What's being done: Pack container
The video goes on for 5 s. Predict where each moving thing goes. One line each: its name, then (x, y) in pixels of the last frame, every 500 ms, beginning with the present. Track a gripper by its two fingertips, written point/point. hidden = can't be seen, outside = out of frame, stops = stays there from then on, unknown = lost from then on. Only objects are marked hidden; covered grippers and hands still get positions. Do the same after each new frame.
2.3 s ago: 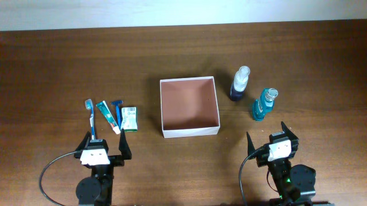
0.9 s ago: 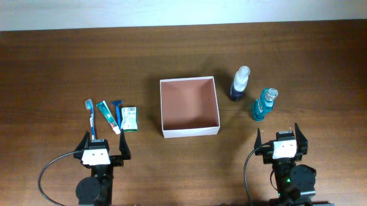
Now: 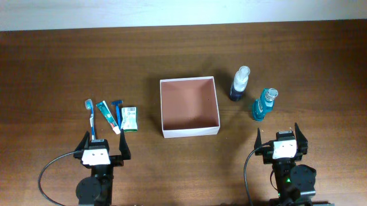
robot's left gripper: (89, 132)/(121, 130) (89, 132)/(121, 130) (89, 132)/(121, 130) (89, 132)/(121, 130) (89, 132)/(121, 130) (89, 132)/(121, 130) (95, 130)/(127, 130) (111, 128)/(141, 136) (114, 130)/(142, 137) (114, 133)/(142, 138) (124, 127)/(150, 139)

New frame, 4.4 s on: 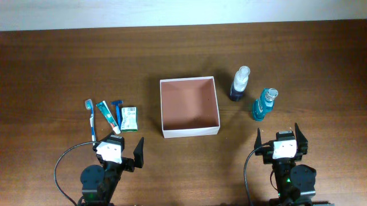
robot's left gripper: (114, 133)/(142, 138) (119, 130)/(147, 138) (112, 127)/(141, 135) (119, 122)/(145, 125) (122, 117)/(147, 119) (113, 113)/(139, 112) (117, 111)/(140, 110) (119, 115)/(142, 113) (124, 118)/(140, 116) stops

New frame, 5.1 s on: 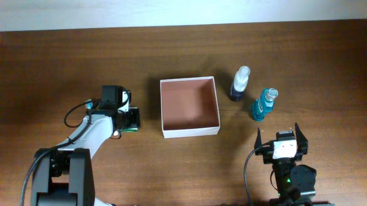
green and white soap packet: (129, 119) (129, 119) (129, 119) (129, 119) (129, 119) (129, 119) (129, 119) (129, 118) (127, 113) (133, 93) (166, 98)
robot's left gripper: (122, 120)/(139, 118) (123, 120)/(138, 119) (123, 120)/(138, 119) (123, 120)/(138, 119) (124, 120)/(138, 119) (123, 120)/(137, 120) (124, 121)/(136, 120) (124, 119)/(136, 119) (122, 113)/(134, 112) (128, 93)/(142, 93) (161, 96)/(174, 97)

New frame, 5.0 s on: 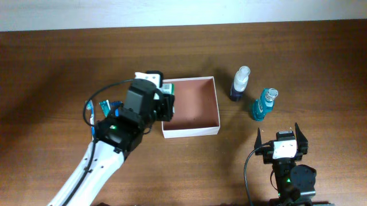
green and white soap packet: (166, 98) (174, 95) (179, 95) (179, 99) (179, 102) (179, 104) (179, 106) stops
robot's left gripper: (161, 96)/(174, 97) (170, 89)/(184, 90) (174, 91)/(187, 92) (174, 97)/(186, 97) (174, 101)/(186, 101) (175, 103)/(186, 102) (175, 102)/(186, 102) (171, 103)/(186, 102) (158, 86)/(176, 85) (108, 97)/(127, 92) (101, 97)/(119, 92)

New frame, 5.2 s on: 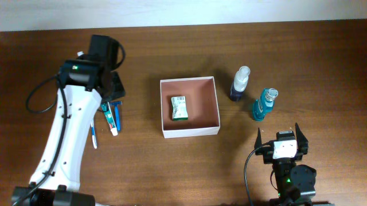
blue razor: (117, 115) (117, 115) (117, 115) (117, 115) (117, 115) (117, 115) (118, 115) (118, 115) (124, 112) (139, 105) (154, 97)
robot's left gripper: (96, 97)/(114, 91) (96, 106)/(113, 99) (108, 112)/(117, 109) (111, 114)/(118, 111) (114, 114)/(121, 112) (113, 110)/(121, 109) (116, 114)/(123, 112) (117, 113)/(121, 112) (118, 114)/(120, 114) (126, 89)/(127, 89) (153, 91)/(155, 91)

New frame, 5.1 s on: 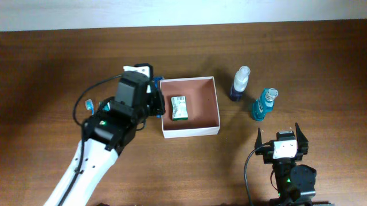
blue razor: (157, 96) (170, 104) (173, 106) (174, 107) (172, 110) hidden (165, 113) stops
robot's left gripper: (158, 92)/(160, 91) (174, 100)/(176, 99) (175, 103)/(177, 102) (173, 102)/(175, 102) (171, 106)/(173, 106) (169, 106)/(176, 106) (166, 89)/(173, 89) (106, 101)/(119, 97) (92, 108)/(104, 102) (94, 116)/(105, 110) (97, 120)/(109, 112)

